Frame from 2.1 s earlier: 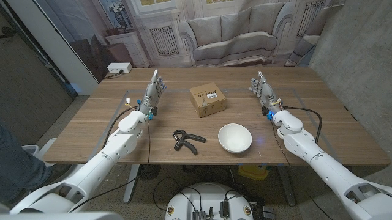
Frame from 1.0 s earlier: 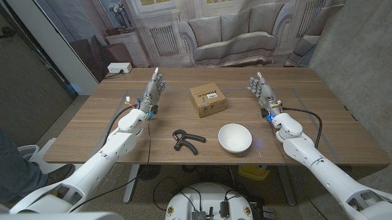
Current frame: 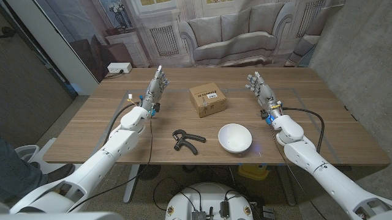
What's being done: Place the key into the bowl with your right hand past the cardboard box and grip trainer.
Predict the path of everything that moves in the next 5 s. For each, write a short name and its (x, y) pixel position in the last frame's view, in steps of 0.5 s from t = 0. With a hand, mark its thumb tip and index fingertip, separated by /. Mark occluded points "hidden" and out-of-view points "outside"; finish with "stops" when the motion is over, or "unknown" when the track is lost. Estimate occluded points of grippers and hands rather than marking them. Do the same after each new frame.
left robot hand: (160, 66)/(164, 73) (161, 66)/(164, 73) (157, 67)/(161, 73) (153, 66)/(157, 73) (151, 66)/(156, 72) (150, 67)/(155, 73) (149, 68)/(154, 74) (148, 69)/(153, 75) stops
right robot hand: (255, 72)/(249, 76) (250, 72)/(245, 74) (243, 73)/(241, 74) (235, 75)/(236, 74) (229, 78)/(230, 73) (220, 82)/(223, 75) (213, 87)/(217, 76) (208, 92)/(212, 79) (204, 96)/(208, 81) (203, 98)/(206, 82) (203, 100)/(205, 84)

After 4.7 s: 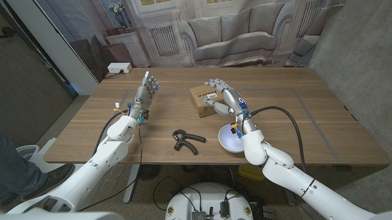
right robot hand: (203, 99)/(205, 82) (203, 101)/(205, 84) (204, 101)/(203, 85) (205, 103)/(204, 87) (204, 104)/(205, 90) (204, 105)/(206, 93) (206, 107)/(205, 95) (207, 109)/(205, 96) (208, 111)/(205, 98) stops

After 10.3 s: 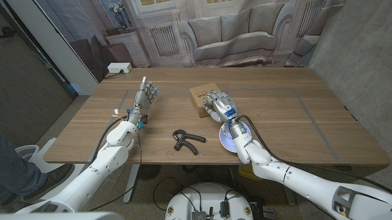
right robot hand: (205, 107)/(205, 103) (204, 106)/(205, 103) (203, 106)/(204, 102) (203, 104)/(203, 101) (203, 103)/(203, 100) (203, 101)/(204, 98) (204, 99)/(204, 97) (204, 98)/(205, 95) stops

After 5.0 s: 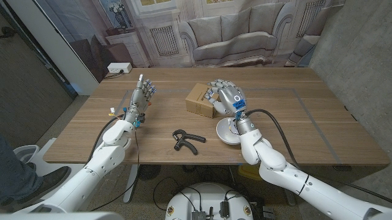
small silver key: (205, 95) (207, 95) (211, 97) (214, 99) (218, 101) (222, 104) (225, 106) (226, 110) (226, 114) (226, 117) (226, 119)
left robot hand: (141, 75)/(148, 80) (143, 73)/(149, 79) (144, 71)/(150, 78) (145, 72)/(151, 78) (145, 71)/(150, 78) (147, 72)/(153, 78) stops
right robot hand: (205, 96)/(208, 94) (208, 95)/(210, 93) (211, 98)/(213, 95) (214, 100)/(217, 97) (218, 103)/(220, 99) (222, 104)/(224, 101) (224, 107)/(227, 104) (225, 110)/(228, 107) (225, 115)/(227, 112) (225, 118)/(227, 115) (226, 120)/(228, 117)

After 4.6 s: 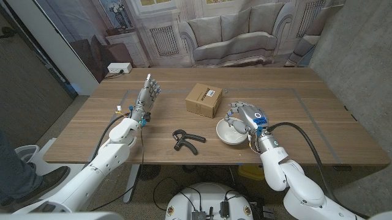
small silver key: (226, 117) (226, 119) (227, 121) (227, 124) (228, 127) (228, 128) (229, 130) (230, 132) stops
right robot hand: (225, 119)/(227, 116) (226, 120)/(228, 117) (226, 122)/(228, 119) (227, 125)/(228, 122) (227, 128)/(228, 125) (228, 129)/(229, 127) (228, 131)/(230, 129) (229, 133)/(230, 130) (229, 134)/(230, 131) (228, 135)/(230, 131) (226, 136)/(230, 130)

